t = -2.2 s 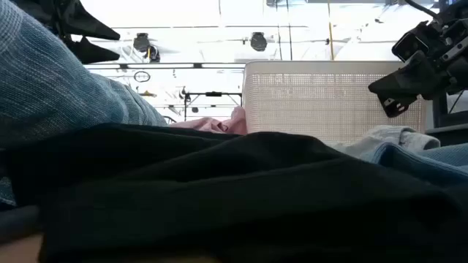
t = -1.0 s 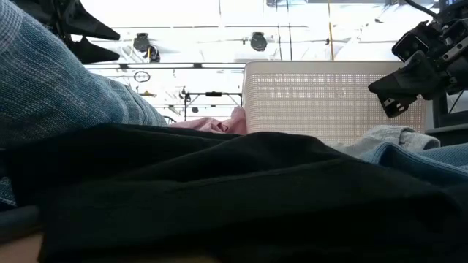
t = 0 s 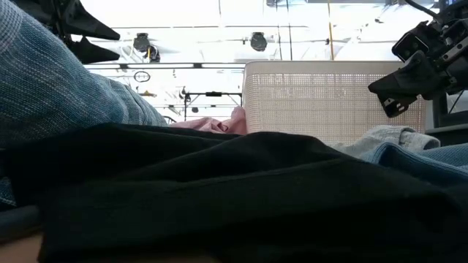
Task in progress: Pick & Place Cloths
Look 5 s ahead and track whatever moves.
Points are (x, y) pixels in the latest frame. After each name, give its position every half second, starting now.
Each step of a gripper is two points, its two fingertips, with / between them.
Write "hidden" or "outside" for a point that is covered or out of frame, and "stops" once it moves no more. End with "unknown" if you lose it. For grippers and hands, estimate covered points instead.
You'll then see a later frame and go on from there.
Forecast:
robot's right gripper: (376, 116)/(376, 116) (375, 115)/(375, 115) (368, 81)/(367, 81) (368, 67)/(368, 67) (368, 60)/(368, 61) (385, 7)/(385, 8) outside outside outside outside outside

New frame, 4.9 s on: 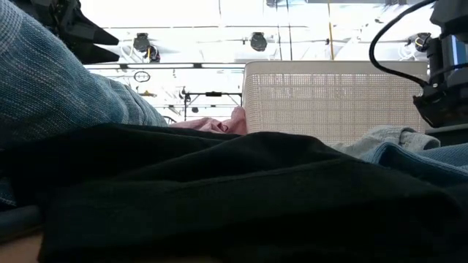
blue sock: (428, 164) (428, 164) (429, 157) (430, 151) (431, 146) stops
robot's left gripper: (122, 58)/(120, 43) (121, 59)/(121, 42) (122, 58)/(121, 40) (124, 46)/(124, 23) (130, 32)/(128, 3) (150, 21)/outside (167, 5)/outside outside outside outside outside

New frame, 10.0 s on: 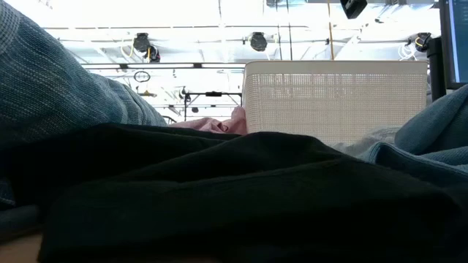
robot's right gripper: outside outside outside outside/(327, 0) outside outside outside outside (456, 4)/(434, 24) outside/(404, 72) (441, 152)/(381, 162)

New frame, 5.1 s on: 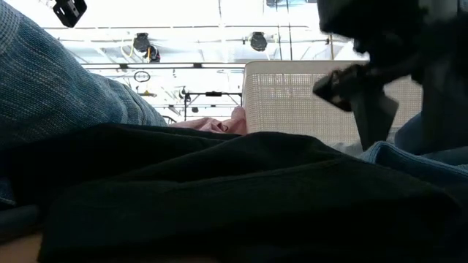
blue sock: (431, 146) (429, 153) (418, 161) (430, 168) (399, 113) hidden hidden hidden (230, 17) (221, 19) (231, 17)
robot's right gripper: (436, 179)/(379, 180) (432, 226)/(381, 217) (417, 260)/(383, 246) outside (400, 76)/(399, 76) outside outside outside outside outside outside

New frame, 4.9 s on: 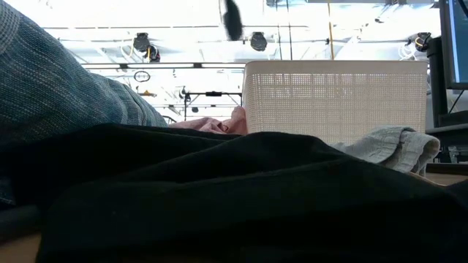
blue sock: (233, 18) (231, 13) (250, 6) (247, 7) hidden hidden hidden hidden hidden hidden hidden

